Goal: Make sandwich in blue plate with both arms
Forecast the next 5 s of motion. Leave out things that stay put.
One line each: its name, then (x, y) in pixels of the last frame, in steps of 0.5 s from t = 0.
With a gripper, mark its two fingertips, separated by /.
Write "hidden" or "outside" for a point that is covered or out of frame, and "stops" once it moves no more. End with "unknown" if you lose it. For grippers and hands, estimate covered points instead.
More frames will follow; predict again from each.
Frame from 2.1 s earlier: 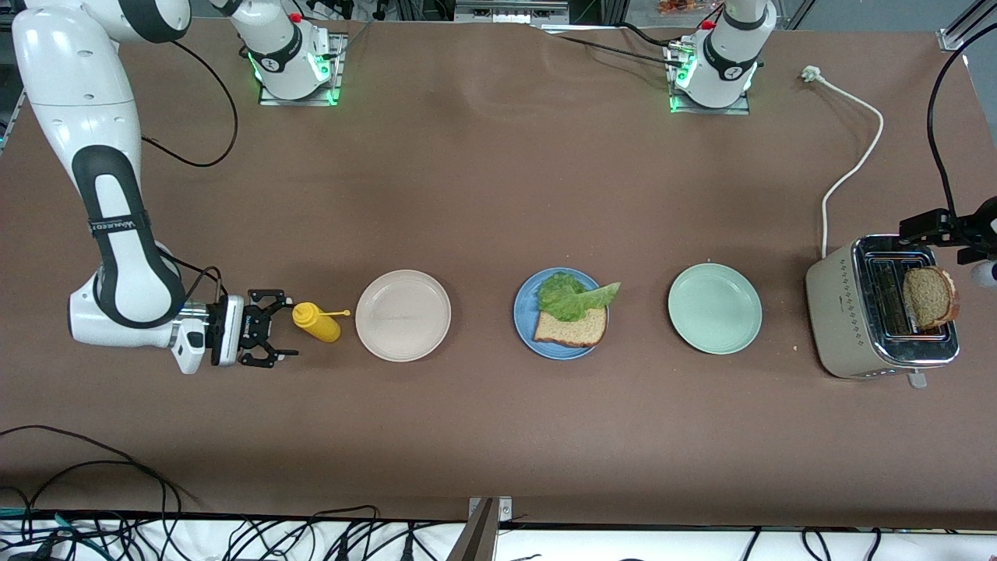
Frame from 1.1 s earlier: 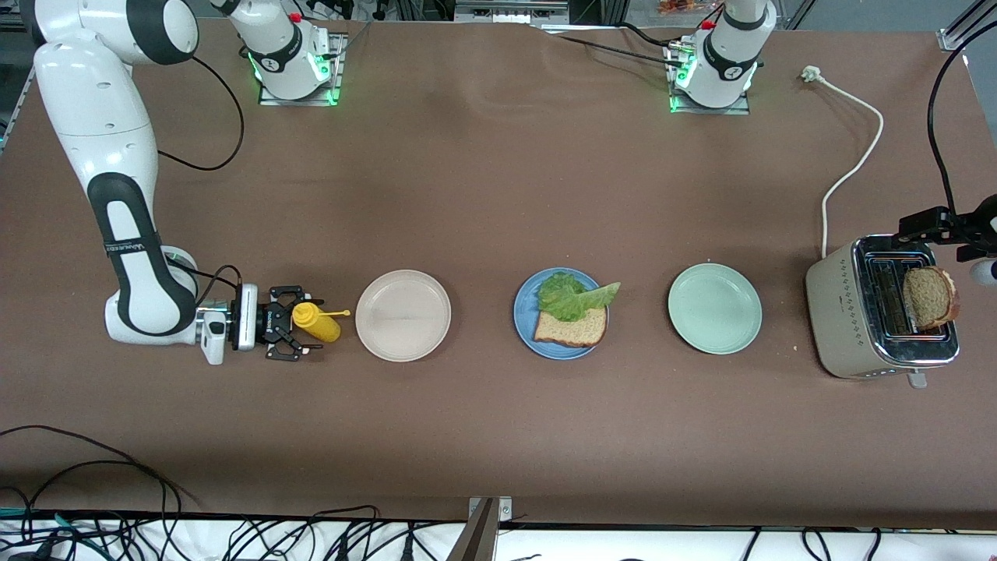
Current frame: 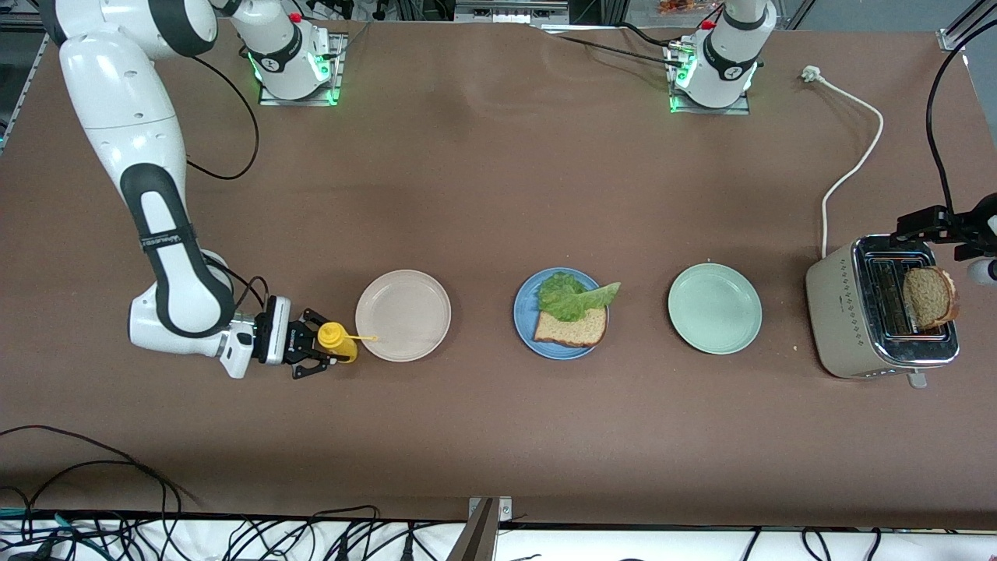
yellow mustard bottle: (336, 340) (356, 337) (391, 323) (432, 302) (449, 282) (465, 262) (467, 266) (463, 285) (464, 288) (455, 293) (438, 306)
robot's right gripper: (347, 357)/(348, 341) (347, 351)/(349, 337) (365, 331)/(369, 317) (393, 297)/(398, 284) (415, 265)/(420, 253) (436, 265)/(439, 255) (437, 270)/(439, 259) (433, 290)/(435, 280) (433, 293)/(435, 283) (433, 293)/(437, 283) (405, 301)/(412, 289)

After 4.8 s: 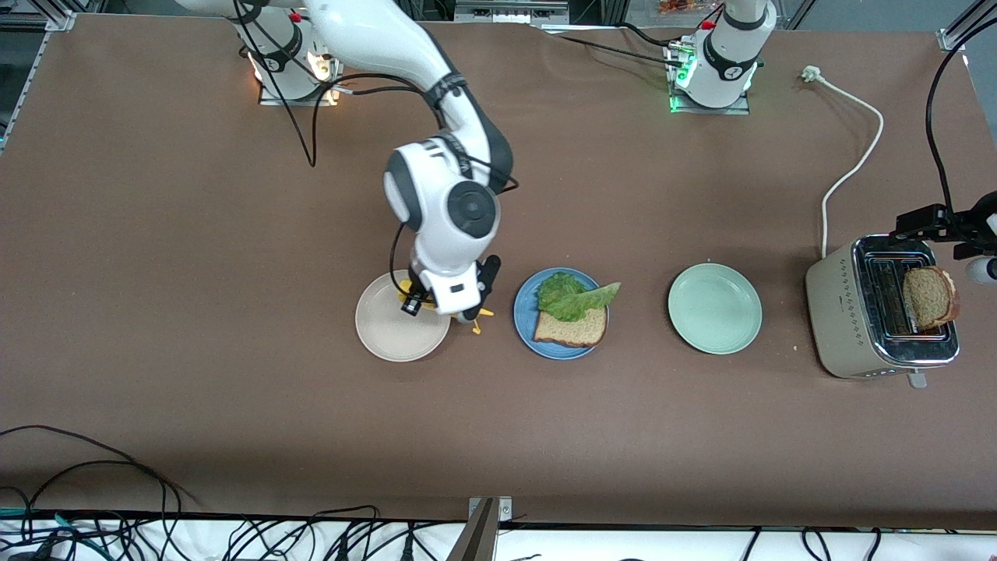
yellow mustard bottle: (439, 301) (432, 315) (392, 316) (352, 317) (316, 318) (310, 323) (305, 327) stops
toasted bread slice: (930, 298) (930, 298) (930, 298) (930, 298) (930, 298) (930, 298) (930, 298) (930, 298) (924, 296) (932, 285) (883, 277)
robot's left gripper: (892, 239)/(953, 252) (895, 239)/(955, 251) (896, 239)/(957, 251) (899, 239)/(959, 250) (904, 238)/(965, 249) (935, 264)/(991, 269) (932, 284)/(985, 290) (917, 297)/(958, 302) (917, 289)/(924, 290) (941, 273)/(948, 274) (907, 262)/(914, 264)
robot's right gripper: (411, 302)/(417, 290) (394, 305)/(402, 292) (376, 308)/(382, 294) (334, 316)/(337, 301) (314, 321)/(313, 306) (298, 327)/(296, 313) (307, 332)/(304, 320) (313, 338)/(310, 326) (314, 339)/(311, 327) (308, 352)/(301, 317) (294, 354)/(285, 313)

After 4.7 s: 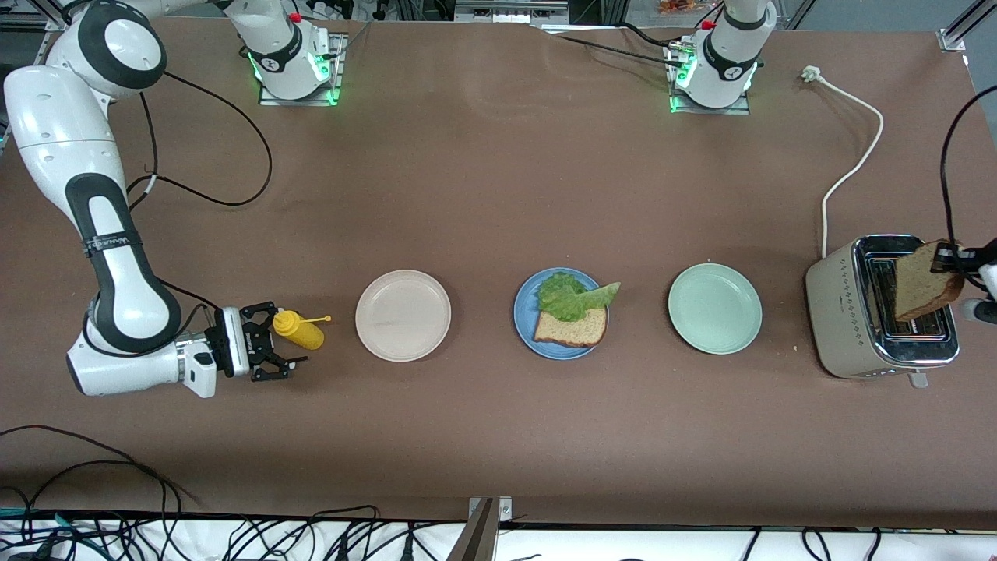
toasted bread slice: (927, 280) (841, 274) (719, 258) (649, 278) (582, 299) (558, 310) stops
robot's left gripper: (936, 266)/(942, 268) (860, 252)/(867, 255) (740, 247)/(744, 251) (622, 267)/(625, 270) (578, 293)/(580, 295) (571, 300)/(577, 307) (586, 302)/(602, 328) (617, 303)/(635, 333) (659, 285)/(688, 314) (680, 250)/(730, 276) (753, 189)/(815, 209)
robot's right gripper: (305, 356)/(296, 315) (279, 351)/(270, 311) (226, 358)/(220, 313) (176, 354)/(181, 304) (148, 328)/(173, 278) (150, 293)/(196, 257) (131, 256)/(192, 240) (60, 238)/(124, 236) (94, 226)/(151, 222) (86, 222)/(145, 218) (73, 218)/(135, 215)

